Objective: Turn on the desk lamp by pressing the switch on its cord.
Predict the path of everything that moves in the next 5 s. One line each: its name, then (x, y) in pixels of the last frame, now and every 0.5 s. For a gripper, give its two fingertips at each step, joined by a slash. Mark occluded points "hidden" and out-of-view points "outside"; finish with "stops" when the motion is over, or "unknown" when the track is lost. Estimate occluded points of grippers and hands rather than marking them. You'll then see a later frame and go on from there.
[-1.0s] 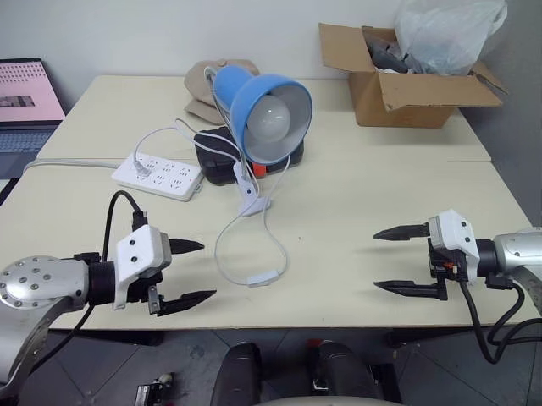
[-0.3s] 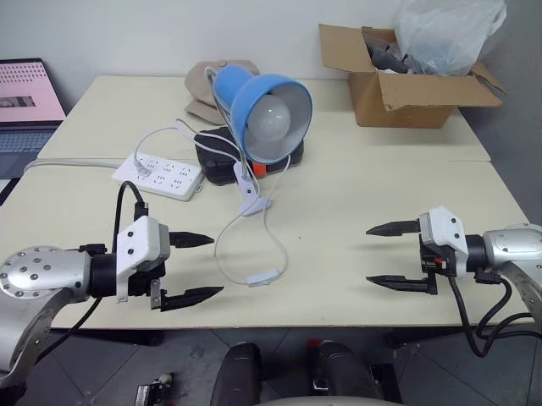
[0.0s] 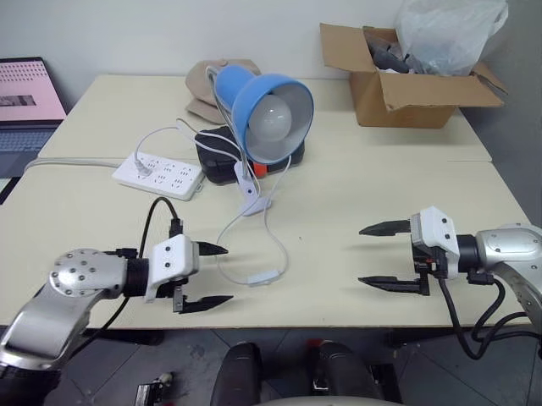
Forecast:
white inline cord switch: (263, 277) (263, 277) (263, 277) (273, 263) (283, 246) (287, 239) (287, 240) (289, 241) (290, 239) (292, 232) (299, 230)
left gripper: (229, 251)/(234, 296) (256, 259)/(257, 300) (260, 267)/(261, 296) (270, 258)/(271, 277) (278, 243)/(281, 255) (281, 237)/(285, 248) (282, 238)/(286, 248) (283, 239)/(287, 249) (284, 237)/(287, 247) (287, 230)/(290, 239) (289, 227)/(294, 240)
right gripper: (358, 233)/(357, 278) (357, 239)/(354, 286) (357, 236)/(353, 282) (333, 228)/(329, 274) (304, 221)/(300, 264) (295, 220)/(290, 260) (293, 221)/(290, 257) (292, 231)/(291, 252) (300, 229)/(298, 247) (331, 206)/(322, 246) (350, 221)/(338, 261)

